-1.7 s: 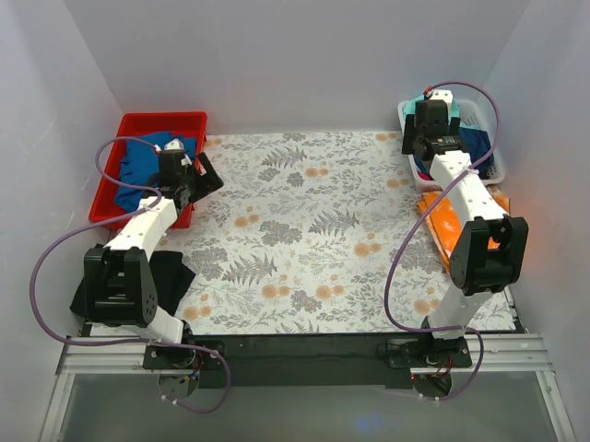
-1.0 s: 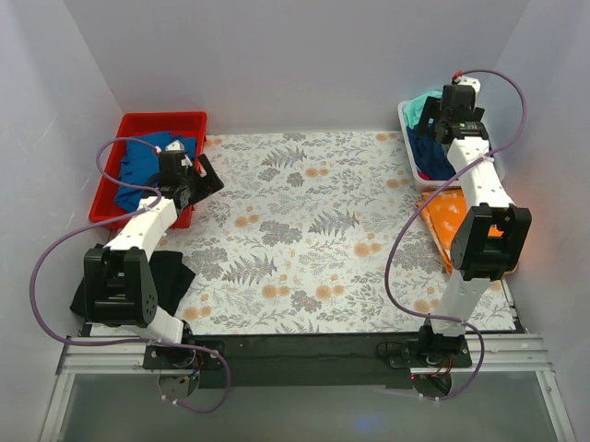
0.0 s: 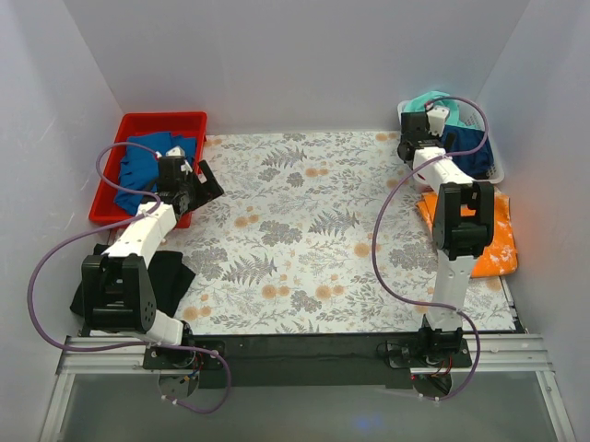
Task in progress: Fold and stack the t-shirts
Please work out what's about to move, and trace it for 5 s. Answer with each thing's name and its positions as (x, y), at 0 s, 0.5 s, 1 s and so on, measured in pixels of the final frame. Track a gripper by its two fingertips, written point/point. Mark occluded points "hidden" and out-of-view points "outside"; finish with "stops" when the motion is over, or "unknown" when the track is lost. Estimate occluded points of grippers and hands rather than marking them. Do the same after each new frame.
navy Mickey Mouse t-shirt: (456, 150) (455, 151) (454, 151) (428, 140) (327, 125) (277, 156) (302, 223) (311, 241) (314, 241) (318, 241) (311, 231)
robot's left gripper: (198, 203)/(223, 190) (198, 205)/(223, 192) (198, 205)/(223, 191) (201, 203)/(225, 189) (200, 200)/(225, 186) (187, 198)/(212, 181) (188, 217)/(212, 199) (230, 220)/(248, 213) (252, 225)/(264, 221) (260, 227)/(267, 225) (262, 227)/(263, 227)
robot's right gripper: (422, 154)/(445, 161) (435, 150)/(453, 156) (445, 156)/(445, 156) (413, 115)/(413, 115) (320, 82)/(320, 82) (303, 71)/(303, 71) (369, 210)/(369, 210) (390, 220)/(390, 220) (384, 226)/(384, 226) stops

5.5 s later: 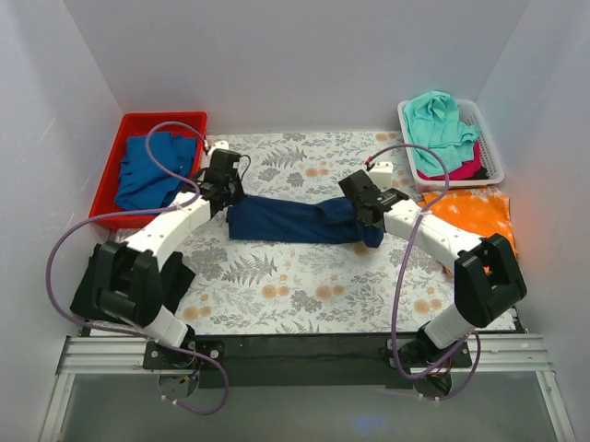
navy Mickey Mouse t-shirt: (304, 221) (286, 176) (275, 185) (281, 223) (281, 223) (281, 226) (282, 221) (283, 191) (292, 165) (300, 178) (297, 222)
robot's left gripper: (235, 194)/(237, 193) (184, 147)/(186, 146) (167, 151)/(169, 149) (180, 235)/(181, 233) (177, 243)/(178, 241) (181, 244)/(182, 242) (182, 244)/(184, 242) (177, 200)/(178, 199) (136, 131)/(138, 130) (161, 127)/(162, 125) (187, 229)/(189, 228)
robot's right gripper: (381, 214)/(381, 214) (383, 170)/(383, 170) (387, 180)/(406, 184) (371, 210)/(388, 211) (309, 198)/(322, 195) (281, 202)/(291, 197) (291, 209)/(291, 209) (328, 168)/(328, 168) (398, 127)/(398, 127) (411, 111)/(411, 111) (387, 220)/(387, 220)

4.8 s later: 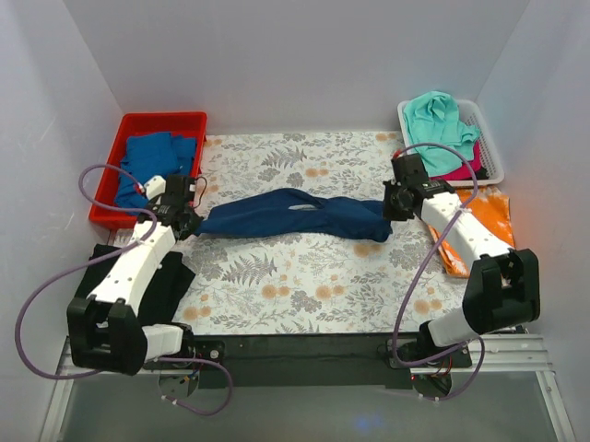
navy Mickey Mouse t-shirt: (297, 215) (297, 235) (297, 235) (297, 238) (297, 238) (297, 238) (297, 238) (297, 238) (302, 216) (304, 172) (307, 138)
robot's left gripper: (188, 227)/(190, 226) (186, 245)/(187, 243) (186, 246)/(188, 244) (188, 246)/(189, 245) (189, 245)/(190, 244) (188, 245)/(190, 243) (188, 244)/(190, 243) (187, 244)/(189, 243) (181, 201)/(183, 199) (184, 129)/(186, 127) (174, 94)/(175, 92)
robot's right gripper: (386, 216)/(386, 216) (388, 236)/(397, 238) (379, 251)/(385, 252) (382, 269)/(386, 269) (388, 258)/(396, 261) (383, 259)/(390, 262) (386, 260)/(388, 261) (397, 255)/(397, 255) (412, 203)/(412, 203) (429, 104)/(429, 104) (454, 55)/(454, 55)

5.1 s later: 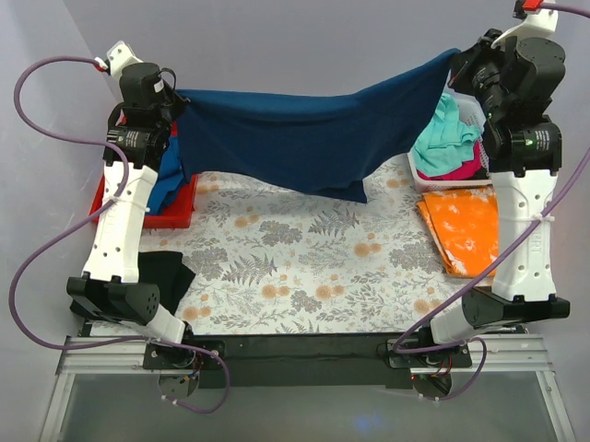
navy Mickey Mouse t-shirt: (307, 134) (313, 132) (309, 132) (308, 124) (311, 112) (305, 168) (311, 140) (318, 104) (314, 204) (315, 217) (312, 220)
robot's left gripper: (173, 94)/(175, 92) (162, 87)/(163, 85) (186, 79)/(187, 77) (170, 65)/(172, 64) (112, 59)/(113, 57) (151, 60)/(152, 59) (193, 66)/(194, 65) (195, 99)/(196, 98) (220, 249)/(222, 248) (212, 252)/(213, 251) (204, 262)/(206, 260)
robot's right gripper: (456, 55)/(456, 55) (479, 27)/(479, 27) (440, 33)/(440, 33) (447, 31)/(447, 31) (519, 12)/(519, 12) outside (441, 29)/(441, 29) (450, 86)/(450, 86) (410, 248)/(410, 248) (415, 263)/(415, 263) (427, 255)/(427, 255)

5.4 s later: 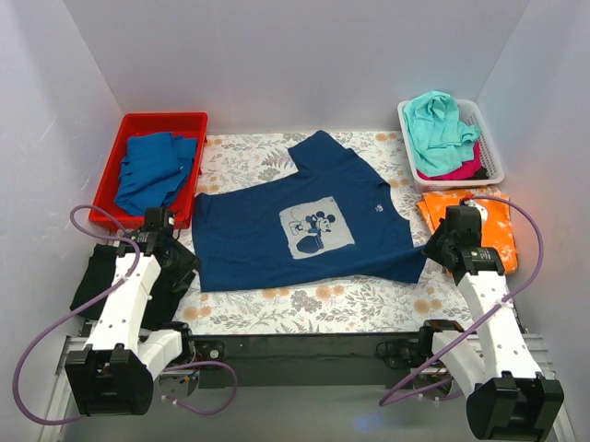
navy Mickey Mouse t-shirt: (309, 223) (309, 223) (309, 223) (309, 223) (309, 223) (309, 223) (309, 223) (311, 200) (306, 152) (348, 136) (336, 163)
robot's left gripper: (186, 284)/(198, 272) (200, 260)/(210, 251) (208, 260)/(215, 253) (211, 262)/(217, 256) (208, 256)/(215, 250) (210, 257)/(214, 253) (212, 258)/(213, 257) (197, 192)/(198, 191) (161, 100)/(163, 98) (143, 47)/(145, 45) (177, 45)/(178, 44)
robot's right gripper: (430, 249)/(430, 249) (429, 249)/(429, 249) (428, 249)/(428, 249) (428, 250)/(428, 250) (426, 251)/(426, 251) (425, 250)/(425, 250) (425, 250)/(425, 250) (436, 184)/(436, 184) (468, 91)/(468, 91) (553, 22)/(553, 22) outside

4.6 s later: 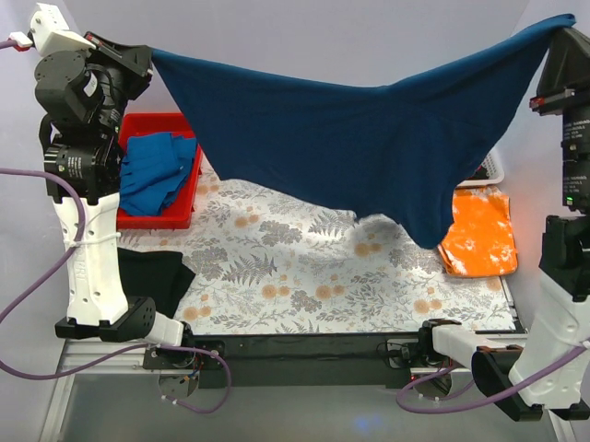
navy Mickey Mouse t-shirt: (361, 134) (328, 173) (346, 120) (347, 113) (329, 152) (332, 136) (336, 119) (312, 185) (304, 207) stops
robot's left gripper: (143, 45)/(145, 44) (189, 58)/(191, 57) (184, 46)/(185, 44) (155, 40)/(156, 38) (140, 26)/(141, 24) (193, 61)/(194, 59) (171, 19)/(172, 17) (213, 212)/(214, 211) (212, 239)/(213, 238) (205, 254)/(206, 253) (201, 261)/(202, 259)
robot's right gripper: (561, 20)/(561, 20) (470, 10)/(470, 10) (468, 4)/(468, 4) (532, 15)/(532, 15) outside (450, 36)/(450, 36) (484, 5)/(484, 5) (407, 199)/(407, 199) (402, 246)/(402, 246) (416, 250)/(416, 250) (431, 234)/(431, 234)

